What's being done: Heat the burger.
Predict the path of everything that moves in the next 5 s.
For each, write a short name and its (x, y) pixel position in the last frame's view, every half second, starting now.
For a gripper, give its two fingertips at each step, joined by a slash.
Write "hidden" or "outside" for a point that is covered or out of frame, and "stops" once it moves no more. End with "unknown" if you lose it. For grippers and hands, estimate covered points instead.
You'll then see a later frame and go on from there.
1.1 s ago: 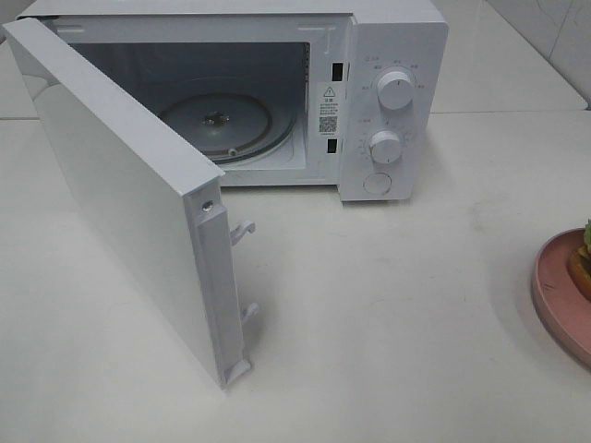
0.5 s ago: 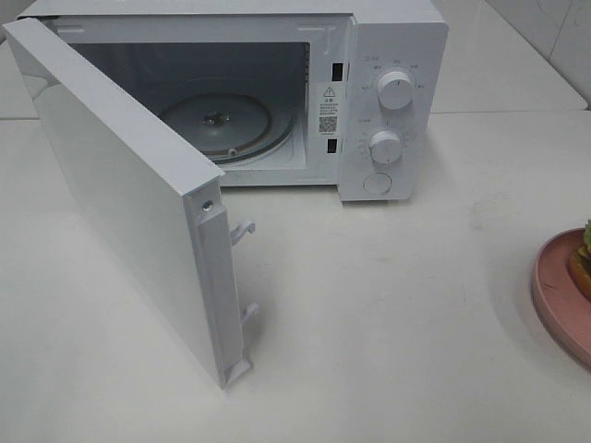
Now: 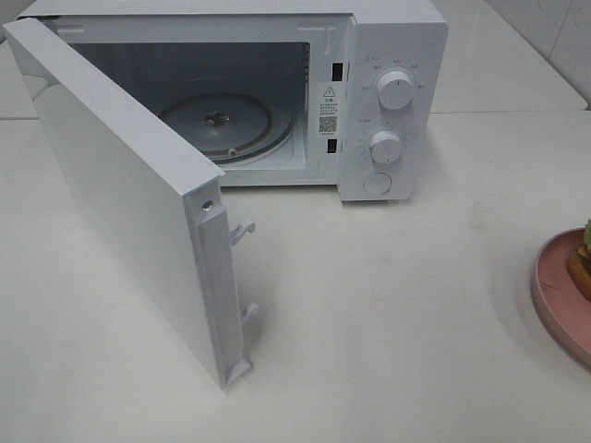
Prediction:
white microwave door: (129, 192) (129, 192) (129, 192) (129, 192) (129, 192) (129, 192) (138, 186) (175, 156) (188, 129) (189, 118) (189, 114)
black robot gripper: outside outside outside outside outside outside (90, 173)/(102, 230) (165, 158)/(186, 207) (210, 130)/(245, 167) (244, 105)/(286, 135) (277, 97)/(321, 125)

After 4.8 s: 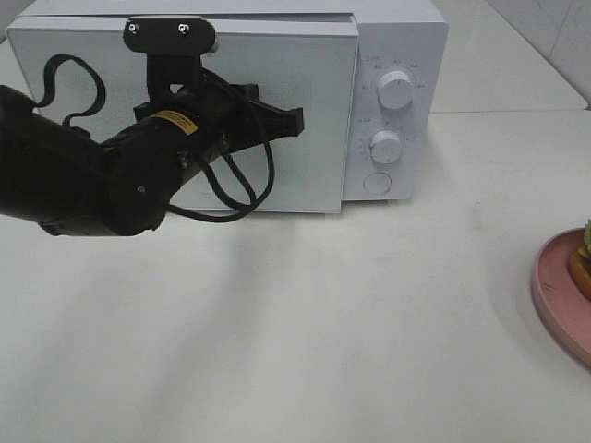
black robot gripper: (258, 93)/(302, 121) (290, 100)/(334, 127) (293, 105)/(334, 129) (288, 123)/(325, 148) (287, 174)/(314, 207) (270, 242)/(276, 300) (177, 198)/(188, 273) outside outside outside outside

